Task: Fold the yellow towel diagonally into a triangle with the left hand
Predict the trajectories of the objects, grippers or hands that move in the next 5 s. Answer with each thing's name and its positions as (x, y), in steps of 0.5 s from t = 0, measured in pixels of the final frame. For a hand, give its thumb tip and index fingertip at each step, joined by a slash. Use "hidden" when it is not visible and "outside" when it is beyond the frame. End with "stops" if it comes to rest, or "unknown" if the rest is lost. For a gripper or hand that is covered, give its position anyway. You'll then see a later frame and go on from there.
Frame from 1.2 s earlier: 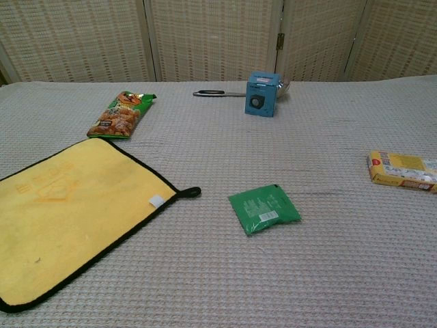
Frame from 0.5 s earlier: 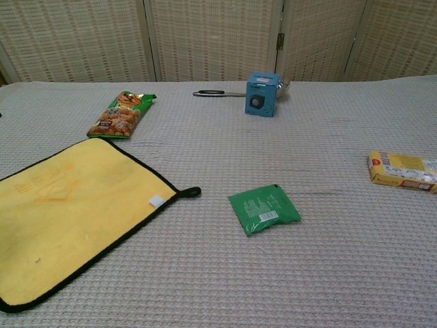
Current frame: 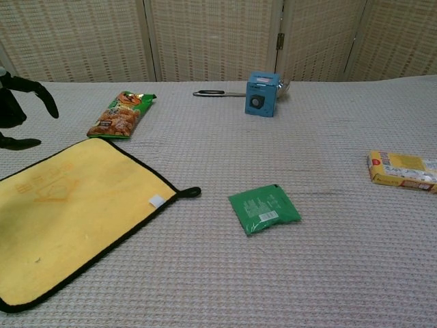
green and orange snack bag: (122, 115) (122, 115) (122, 115) (122, 115) (122, 115) (124, 114) (127, 111) stops
left robot hand: (40, 142)/(56, 116) (71, 135)/(83, 115) (89, 140)/(98, 124) (88, 137)/(97, 130) (89, 140)/(97, 135) (93, 146)/(101, 136) (95, 147)/(104, 129) (94, 142)/(102, 127) (97, 139)/(101, 132) (92, 144)/(100, 135) (93, 145)/(99, 135)

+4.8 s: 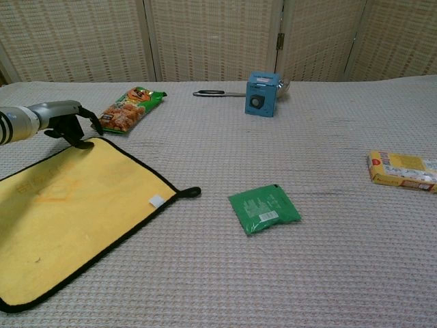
yellow towel with dark green back: (63, 213) (63, 212) (63, 213) (62, 219) (60, 222) (58, 227) (57, 231) (55, 234) stops
left robot hand: (93, 145)/(102, 134) (92, 143)/(95, 135) (90, 150)/(91, 142) (86, 191)/(88, 181) (60, 200)/(64, 192) (40, 220)/(43, 212) (25, 250)/(29, 242) (8, 272)/(14, 262) (5, 287)/(14, 276) (10, 293)/(40, 249) (7, 289)/(46, 228)

